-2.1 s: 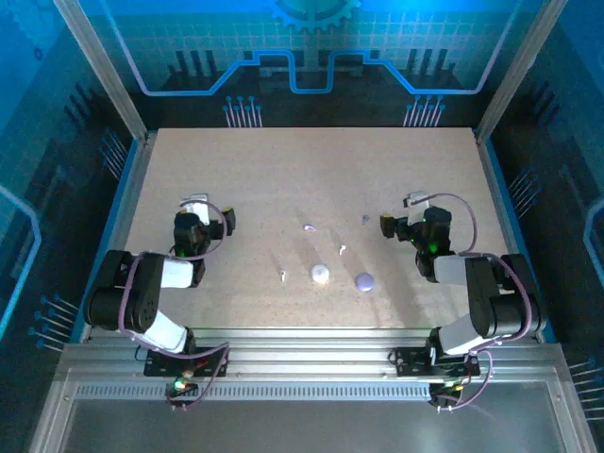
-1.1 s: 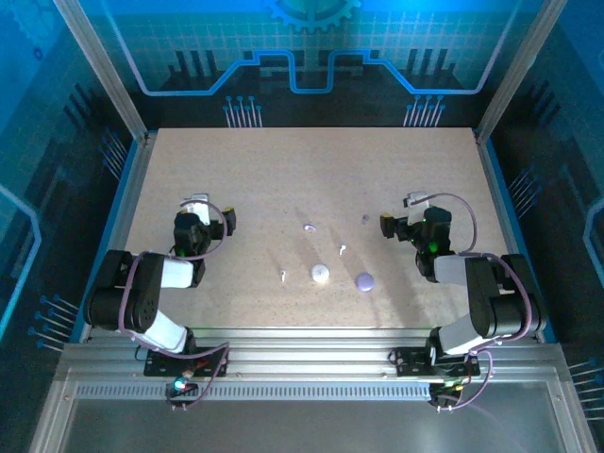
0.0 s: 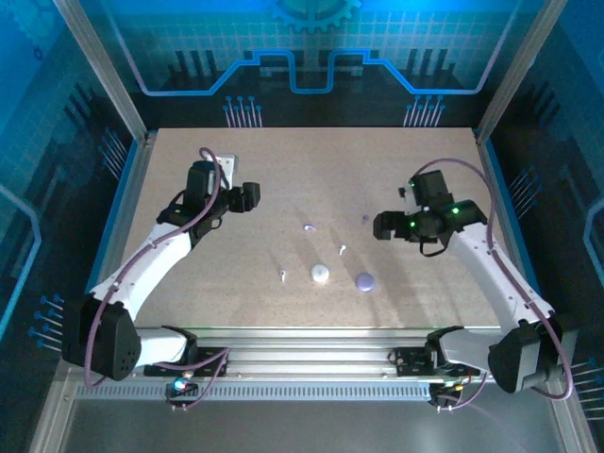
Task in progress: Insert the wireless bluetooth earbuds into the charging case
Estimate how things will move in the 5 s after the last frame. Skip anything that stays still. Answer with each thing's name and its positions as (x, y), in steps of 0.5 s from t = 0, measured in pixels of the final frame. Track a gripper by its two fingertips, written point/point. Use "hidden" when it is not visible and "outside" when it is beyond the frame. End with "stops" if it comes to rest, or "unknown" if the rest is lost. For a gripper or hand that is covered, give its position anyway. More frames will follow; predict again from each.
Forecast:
purple charging case: (364, 282) (364, 282) (364, 282) (365, 282) (365, 282) (361, 270) (352, 240) (343, 210) (327, 210) (320, 210) (318, 213)
robot's left gripper: (228, 186)/(254, 188) (229, 196)/(255, 196) (231, 199)/(257, 200) (231, 199)/(257, 200) (231, 200)/(257, 200) (236, 205)/(259, 205) (268, 204)/(284, 211) (299, 212)/(310, 233) (307, 210)/(317, 230) (310, 203)/(321, 220) (314, 206)/(320, 217)
robot's right gripper: (380, 230)/(411, 232) (360, 276)/(385, 272) (355, 287)/(377, 280) (354, 288)/(374, 281) (356, 287)/(373, 281) (359, 277)/(373, 273) (352, 233)/(364, 236) (337, 205)/(345, 211) (323, 204)/(330, 210) (316, 205)/(323, 210) (313, 208)/(320, 214)

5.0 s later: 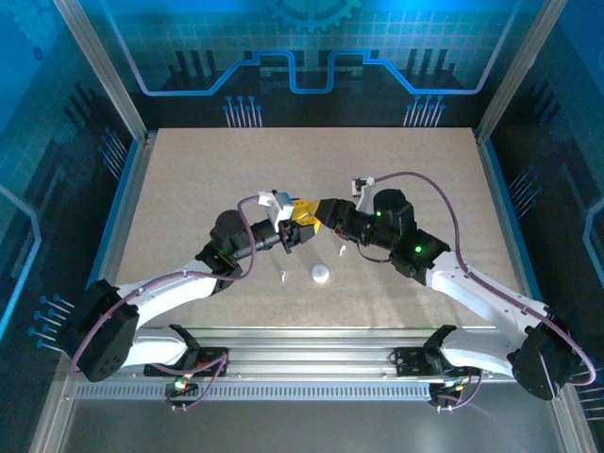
purple charging case: (318, 213) (319, 213) (324, 214) (329, 214) (329, 215) (328, 216) (328, 217) (328, 221) (328, 230) (326, 243) (322, 244)
robot's left gripper: (314, 206)/(320, 217) (316, 210)/(319, 215) (323, 212)/(325, 217) (326, 212)/(327, 219) (326, 213)/(327, 219) (327, 215)/(328, 221) (327, 216)/(328, 222) (326, 208)/(329, 230) (318, 213)/(322, 241) (317, 235)/(318, 261) (319, 234)/(320, 256)
robot's right gripper: (313, 208)/(320, 214) (314, 208)/(328, 213) (340, 224)/(355, 203) (344, 225)/(347, 203) (341, 224)/(339, 206) (338, 218)/(336, 210) (338, 220)/(336, 212) (336, 220)/(335, 215) (339, 234)/(338, 230) (334, 242)/(333, 238) (329, 245)/(329, 242)

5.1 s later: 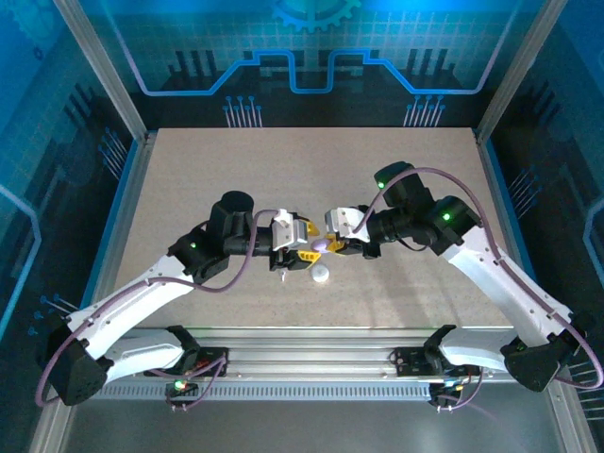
robot's right gripper: (329, 245)/(329, 242) (327, 242)/(327, 239) (327, 241)/(327, 238) (327, 242)/(326, 238) (329, 249)/(329, 232) (326, 249)/(326, 229) (324, 244)/(325, 227) (328, 236)/(330, 218) (330, 224)/(333, 206) stops

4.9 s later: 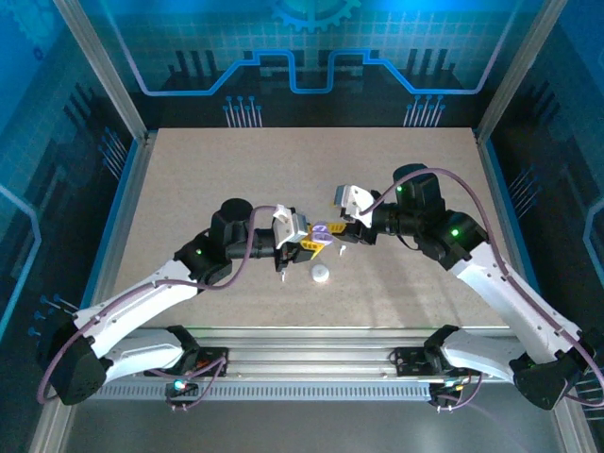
purple charging case: (321, 233) (319, 230) (297, 215) (257, 198) (229, 199) (225, 204) stops
robot's left gripper: (321, 237)/(323, 245) (321, 237)/(323, 245) (296, 215)/(299, 221) (250, 201)/(256, 204) (231, 204)/(237, 205) (224, 209)/(230, 210) stops
robot's right gripper: (328, 224)/(332, 206) (328, 223)/(332, 205) (329, 210)/(339, 192) (317, 211)/(329, 199) (301, 217)/(309, 208) (302, 223)/(309, 213) (306, 231)/(312, 221) (305, 233)/(311, 222) stops

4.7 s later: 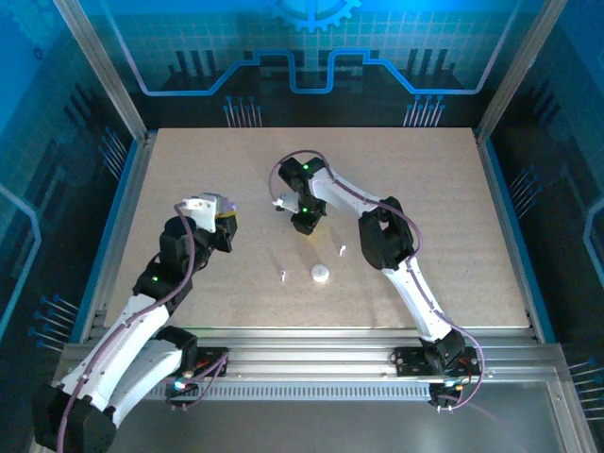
purple charging case: (225, 207) (226, 208) (249, 214) (272, 220) (297, 222) (326, 217) (331, 215) stops
robot's left gripper: (226, 212)/(232, 213) (228, 212)/(234, 214) (232, 213)/(238, 215) (255, 219)/(260, 221) (305, 232)/(309, 236) (333, 221)/(336, 227) stops
robot's right gripper: (306, 232)/(310, 225) (306, 230)/(308, 226) (307, 228)/(310, 225) (320, 219)/(323, 216) (340, 204)/(343, 202) (337, 210)/(339, 208) stops

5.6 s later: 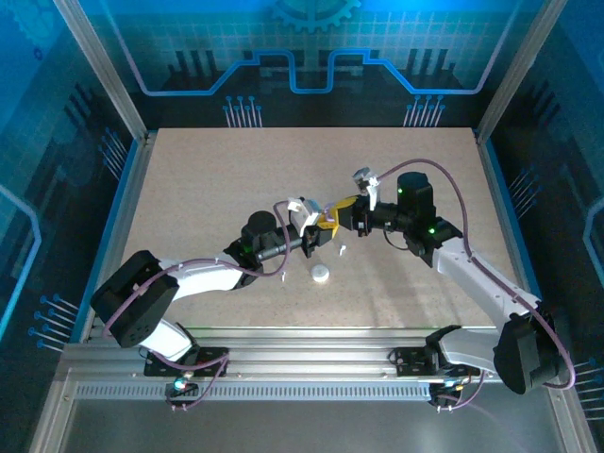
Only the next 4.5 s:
purple charging case: (329, 213) (329, 213) (329, 213) (328, 211) (328, 209) (314, 201) (297, 198) (293, 198) stops
purple earbud: (329, 210) (329, 210) (328, 210) (327, 210) (326, 210) (312, 203) (296, 200) (292, 200) stops
robot's left gripper: (334, 218)/(337, 223) (334, 218)/(337, 223) (333, 218)/(337, 223) (333, 216)/(337, 221) (329, 214)/(333, 219) (314, 206)/(319, 210) (298, 203)/(302, 207) (293, 203)/(298, 206) stops
robot's right gripper: (332, 211)/(334, 208) (331, 212)/(333, 210) (330, 214)/(333, 210) (330, 214)/(336, 207) (343, 211)/(350, 205) (356, 208)/(366, 205) (363, 206)/(374, 207) (364, 214)/(374, 215) stops

